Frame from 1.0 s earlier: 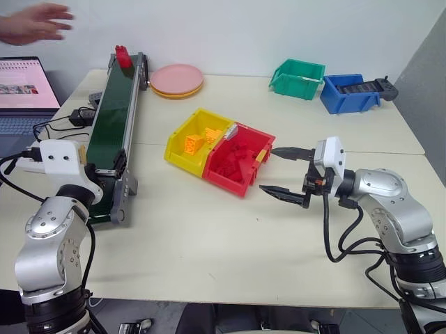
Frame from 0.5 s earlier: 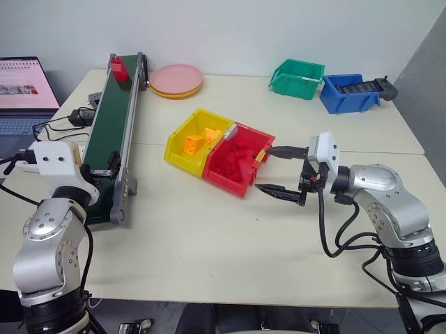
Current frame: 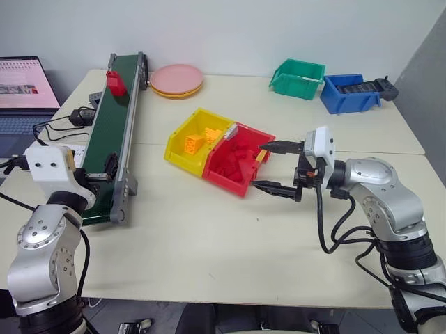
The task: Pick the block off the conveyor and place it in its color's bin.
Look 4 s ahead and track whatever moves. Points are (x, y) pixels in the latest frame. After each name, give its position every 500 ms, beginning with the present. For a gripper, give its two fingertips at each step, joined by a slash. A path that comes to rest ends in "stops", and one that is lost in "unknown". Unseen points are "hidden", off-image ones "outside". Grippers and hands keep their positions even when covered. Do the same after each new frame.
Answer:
red block: (116, 83) (111, 101) (106, 121) (104, 140) (122, 139) (139, 139) (194, 142) (226, 154) (237, 161)
left gripper: (70, 151)/(115, 152) (71, 148)/(115, 150) (75, 152)/(118, 155) (81, 148)/(117, 154) (110, 137)/(137, 142) (138, 126)/(157, 131) (201, 120)/(216, 131) (227, 118)/(246, 135) (231, 113)/(253, 134)
right gripper: (259, 146)/(250, 182) (260, 137)/(250, 174) (262, 140)/(252, 177) (264, 144)/(255, 182) (266, 155)/(260, 195) (268, 165)/(266, 207) (276, 166)/(273, 207) (292, 161)/(279, 198) (298, 159)/(282, 195)

